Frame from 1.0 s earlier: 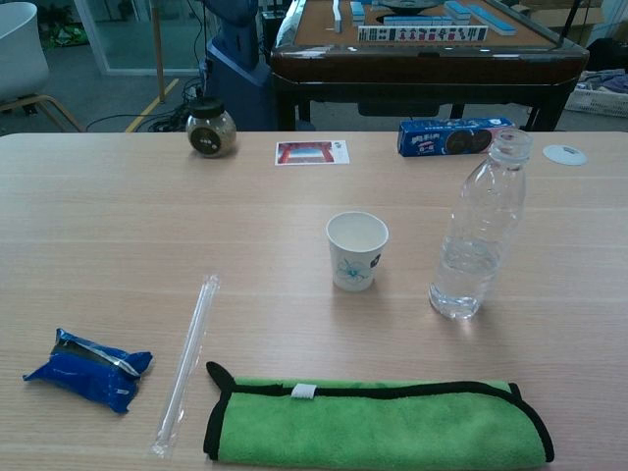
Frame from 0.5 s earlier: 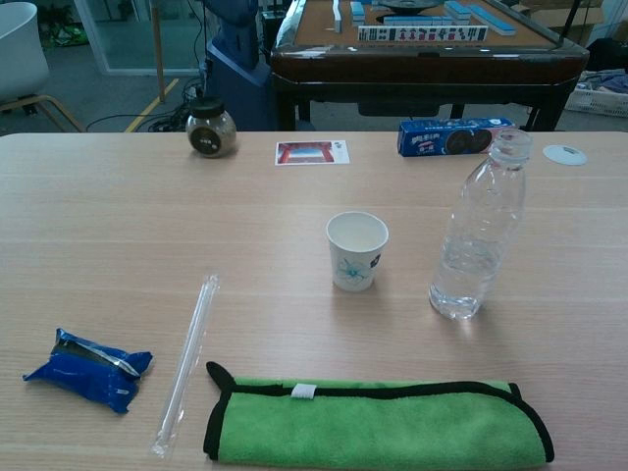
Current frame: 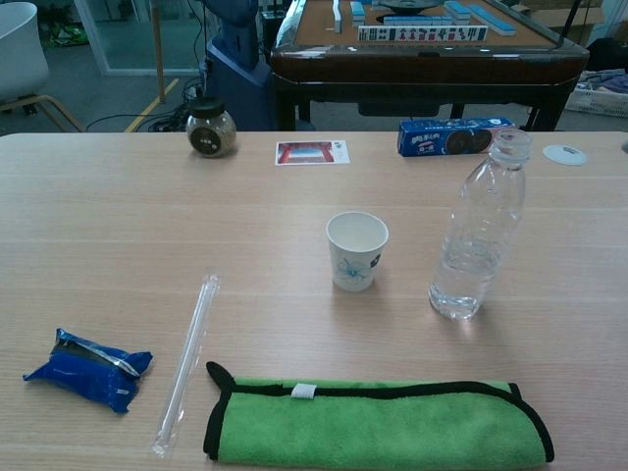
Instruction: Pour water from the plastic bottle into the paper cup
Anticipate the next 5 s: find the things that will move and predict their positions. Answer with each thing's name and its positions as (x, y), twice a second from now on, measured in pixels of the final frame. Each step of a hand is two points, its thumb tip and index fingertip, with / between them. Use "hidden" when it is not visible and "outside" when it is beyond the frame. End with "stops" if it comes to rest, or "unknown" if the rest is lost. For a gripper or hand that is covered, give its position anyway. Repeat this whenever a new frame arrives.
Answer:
clear plastic bottle: (479, 229) (479, 229) (477, 229) (470, 231) (462, 233) (453, 234) (463, 228) (489, 182) (479, 157) (456, 162) (439, 170)
silver robot hand: outside (522, 275)/(493, 184) (493, 279)/(463, 193) (460, 288)/(430, 207) (444, 294)/(417, 225) (434, 299)/(413, 241) (437, 289)/(425, 238) (465, 248)/(459, 191) (477, 212)/(461, 157) (471, 204)/(444, 149) (464, 203)/(428, 148)

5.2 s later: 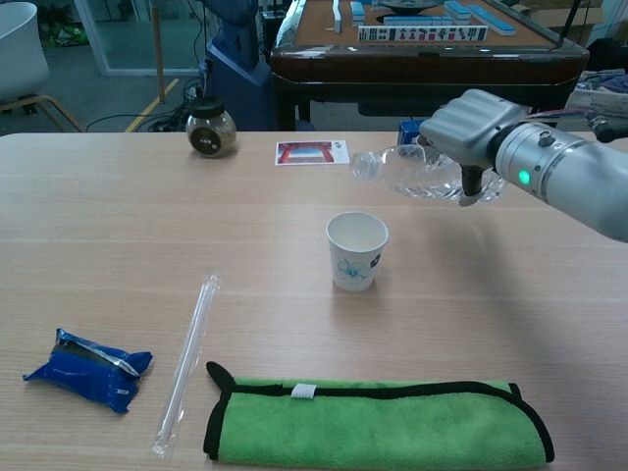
clear plastic bottle: (432, 173) (423, 172) (423, 168) (429, 166) (436, 168) (445, 168) (465, 159) (482, 173) (483, 179) stops
silver robot hand: (461, 203)/(421, 147) (466, 192)/(415, 144) (472, 182)/(416, 141) (478, 177)/(420, 138) (476, 189)/(426, 140) (466, 206)/(435, 147) (458, 211)/(450, 162) (458, 224)/(458, 177) (462, 237)/(455, 183) (477, 236)/(463, 172) (550, 220)/(524, 145)

